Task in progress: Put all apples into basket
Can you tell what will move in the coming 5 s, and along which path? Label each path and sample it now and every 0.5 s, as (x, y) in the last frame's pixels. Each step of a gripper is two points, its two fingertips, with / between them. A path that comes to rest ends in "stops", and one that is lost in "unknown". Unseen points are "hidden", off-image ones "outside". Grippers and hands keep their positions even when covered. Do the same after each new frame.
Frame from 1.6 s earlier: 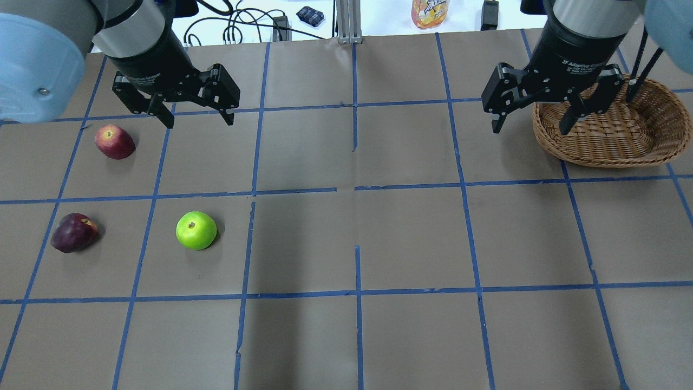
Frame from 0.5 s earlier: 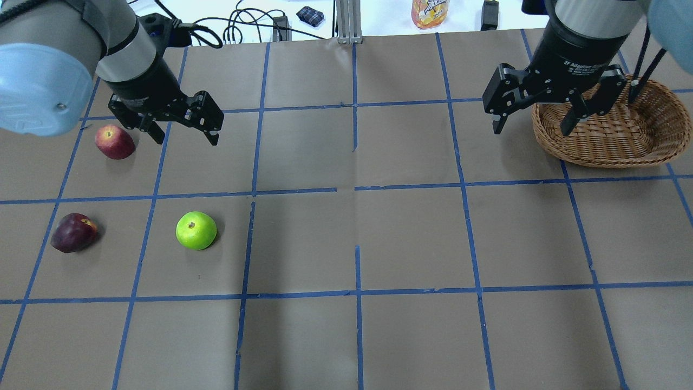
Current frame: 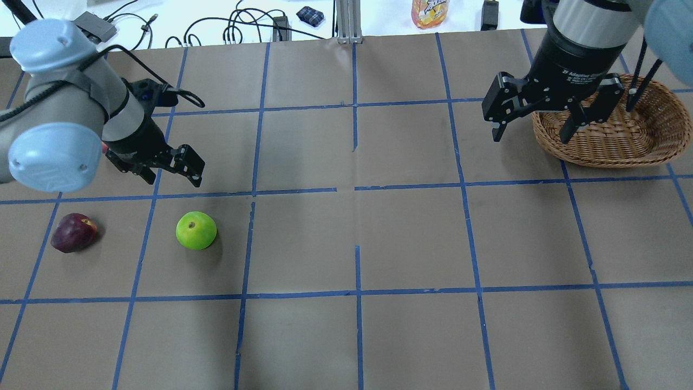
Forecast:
green apple: (196, 231) (196, 231) (196, 231) (197, 230) (257, 197) (304, 187) (335, 189) (360, 191) stops
robot's left gripper: (161, 194)/(202, 196) (174, 219)/(212, 222) (180, 225)/(216, 227) (185, 226)/(218, 227) (233, 191)/(267, 184) (318, 188)/(351, 177) (342, 191)/(376, 181) (302, 158)/(342, 149) (195, 146)/(238, 144) (123, 173)/(162, 178) (68, 198)/(96, 213)
robot's right gripper: (497, 139)/(559, 140) (498, 139)/(560, 141) (498, 139)/(560, 141) (499, 140)/(561, 142) (509, 146)/(572, 145) (505, 137)/(568, 137) (502, 135)/(562, 135) (487, 125)/(544, 126) (419, 131)/(468, 137) (365, 157)/(409, 163) (346, 173)/(385, 179)

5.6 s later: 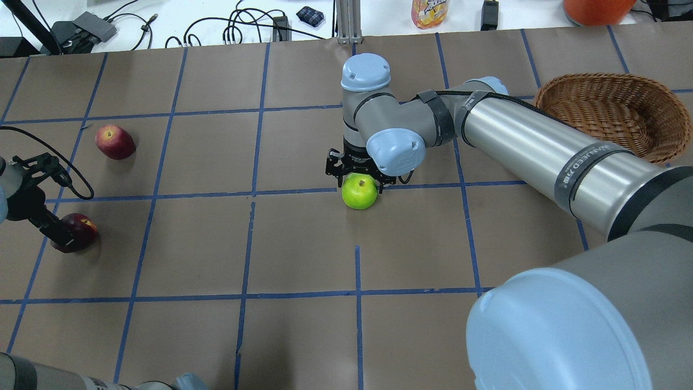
green apple: (360, 191) (357, 190) (381, 161) (492, 127) (603, 102) (632, 115) (651, 124) stops
dark purple apple: (75, 233) (75, 233) (79, 227) (156, 207) (241, 188) (298, 188) (340, 189) (346, 190) (351, 190) stops
robot's left gripper: (56, 222)/(77, 244) (66, 226)/(85, 245) (73, 222)/(92, 238) (134, 200)/(161, 209) (239, 182)/(270, 184) (310, 187)/(342, 183) (332, 193)/(362, 188) (339, 189)/(376, 181) (291, 150)/(331, 141) (192, 123)/(232, 120) (113, 122)/(150, 124)
robot's right gripper: (344, 185)/(381, 191) (344, 187)/(377, 192) (367, 155)/(402, 160) (474, 103)/(513, 106) (594, 102)/(634, 96) (633, 116)/(670, 107) (632, 130)/(668, 121) (633, 122)/(675, 112) (582, 101)/(626, 92) (438, 110)/(480, 106) (351, 155)/(393, 154)

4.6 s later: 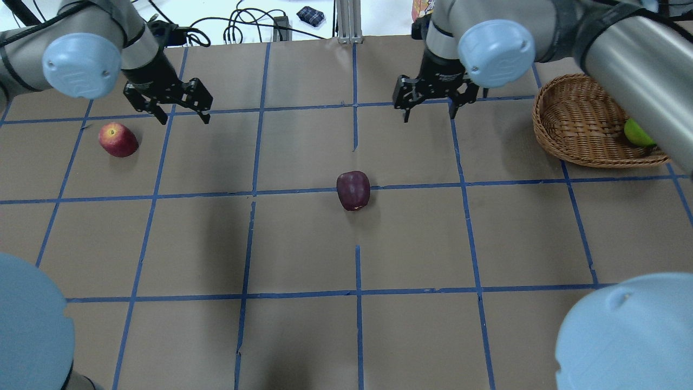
dark purple apple: (353, 191) (353, 191) (353, 191) (353, 190) (354, 189) (374, 161) (476, 111) (565, 99) (601, 110) (607, 120) (608, 126)
red apple: (118, 140) (119, 139) (119, 139) (117, 139) (115, 140) (117, 139) (133, 142) (202, 146) (293, 165) (340, 182) (351, 189)
robot's left gripper: (168, 122)/(207, 121) (100, 120)/(137, 124) (92, 111)/(127, 118) (104, 121)/(136, 128) (99, 136)/(131, 143) (106, 138)/(133, 144) (118, 141)/(144, 145) (184, 145)/(213, 144) (283, 168)/(314, 162) (336, 189)/(367, 183) (336, 186)/(373, 179)
robot's right gripper: (407, 120)/(449, 117) (344, 164)/(385, 163) (340, 184)/(380, 182) (336, 188)/(375, 187) (336, 187)/(372, 187) (352, 163)/(384, 164) (453, 102)/(487, 104) (555, 94)/(591, 92) (587, 109)/(621, 106) (594, 123)/(628, 119) (594, 123)/(634, 119)

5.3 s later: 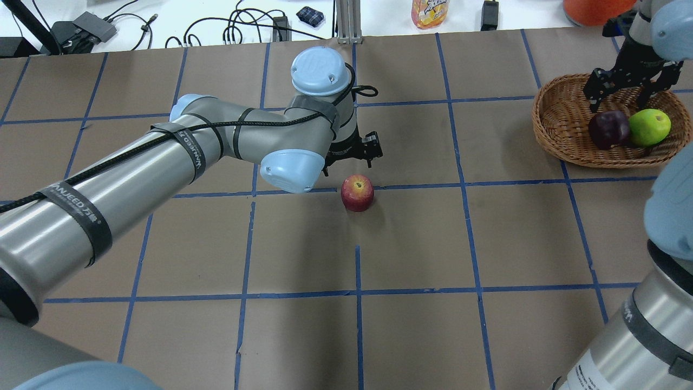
red apple: (357, 193) (357, 193) (357, 193) (357, 193) (357, 193) (357, 193) (357, 193) (373, 169) (446, 104) (544, 95) (584, 107)
robot's left gripper: (329, 172)/(368, 164) (287, 163)/(333, 156) (213, 154)/(265, 146) (177, 142)/(232, 134) stops
robot's right gripper: (594, 109)/(638, 104) (517, 92)/(562, 92) (407, 119)/(451, 120) (357, 151)/(398, 154) (342, 172)/(381, 175) (343, 187)/(381, 190) (342, 195)/(376, 199) (348, 175)/(379, 180) (426, 105)/(459, 111) (532, 97)/(567, 97) (567, 111)/(600, 110)

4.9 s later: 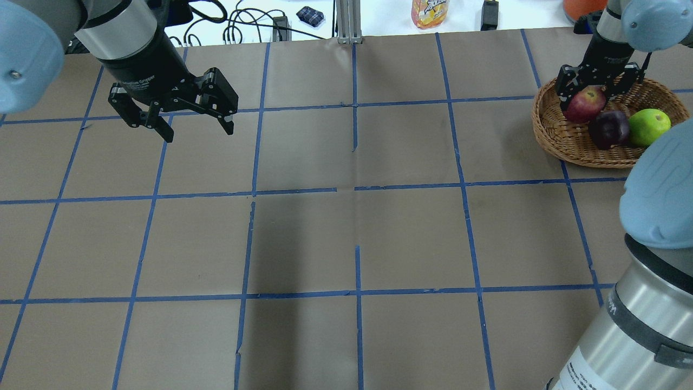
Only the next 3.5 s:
red apple: (585, 104) (581, 120) (577, 125) stops
robot's right gripper: (565, 108)/(598, 107) (563, 125)/(595, 124) (562, 123)/(601, 122) (571, 101)/(617, 99) (556, 90)/(612, 90) (505, 131)/(566, 134) (494, 139)/(557, 141) (494, 138)/(555, 138)

